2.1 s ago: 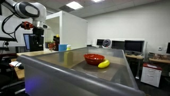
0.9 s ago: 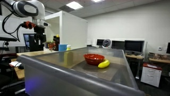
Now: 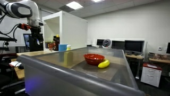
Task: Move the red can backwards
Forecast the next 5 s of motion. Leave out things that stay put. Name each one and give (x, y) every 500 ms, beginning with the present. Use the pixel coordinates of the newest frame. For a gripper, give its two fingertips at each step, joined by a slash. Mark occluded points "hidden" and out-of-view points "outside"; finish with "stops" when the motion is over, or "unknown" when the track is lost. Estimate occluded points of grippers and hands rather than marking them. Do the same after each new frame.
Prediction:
gripper: (41, 45)/(37, 43) (40, 45)/(35, 43) (42, 46)/(38, 43) (46, 47)/(41, 44) (48, 47)/(44, 44) (49, 46)/(45, 44) (49, 46)/(45, 44) (49, 44)/(44, 42) (49, 44)/(45, 42) (51, 44)/(47, 42) (51, 44)/(47, 43)

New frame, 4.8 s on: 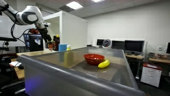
gripper: (51, 44)/(47, 42) (51, 45)/(47, 43) (52, 46)/(48, 44) (51, 45)/(47, 44) (51, 45)/(47, 44) (52, 45)/(49, 44) (52, 46)/(50, 45) stops

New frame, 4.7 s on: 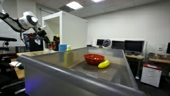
gripper: (51, 46)/(51, 45) (50, 46)/(51, 45) (51, 46)/(52, 45) (52, 46)/(52, 45) (52, 46)/(53, 45) (52, 46)/(53, 45) (52, 46)/(53, 45) (52, 46)/(54, 44) (51, 46)/(53, 44) (48, 46)/(50, 44) (46, 44)/(47, 42)

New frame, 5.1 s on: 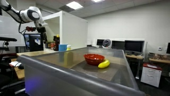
gripper: (45, 43)/(47, 42) (46, 43)/(45, 42) (48, 46)/(44, 45) (47, 48)/(43, 47) (48, 46)/(46, 46) (48, 46)/(48, 46) stops

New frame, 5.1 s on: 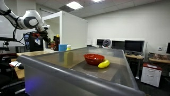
gripper: (50, 45)/(50, 45) (50, 45)/(50, 45) (50, 45)/(50, 45) (50, 45)/(50, 45) (51, 45)/(51, 45) (49, 44)/(49, 44) (45, 43)/(45, 43) (45, 43)/(45, 43) (48, 42)/(48, 42) (51, 42)/(51, 42) (51, 44)/(51, 44)

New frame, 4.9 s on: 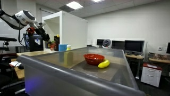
gripper: (51, 44)/(51, 44) (51, 44)/(51, 44) (52, 44)/(52, 44) (53, 44)/(53, 44) (53, 45)/(53, 45) (51, 45)/(51, 45) (49, 45)/(49, 45) (42, 47)/(42, 47) (39, 45)/(37, 45) (40, 42)/(34, 41) (39, 40)/(32, 38)

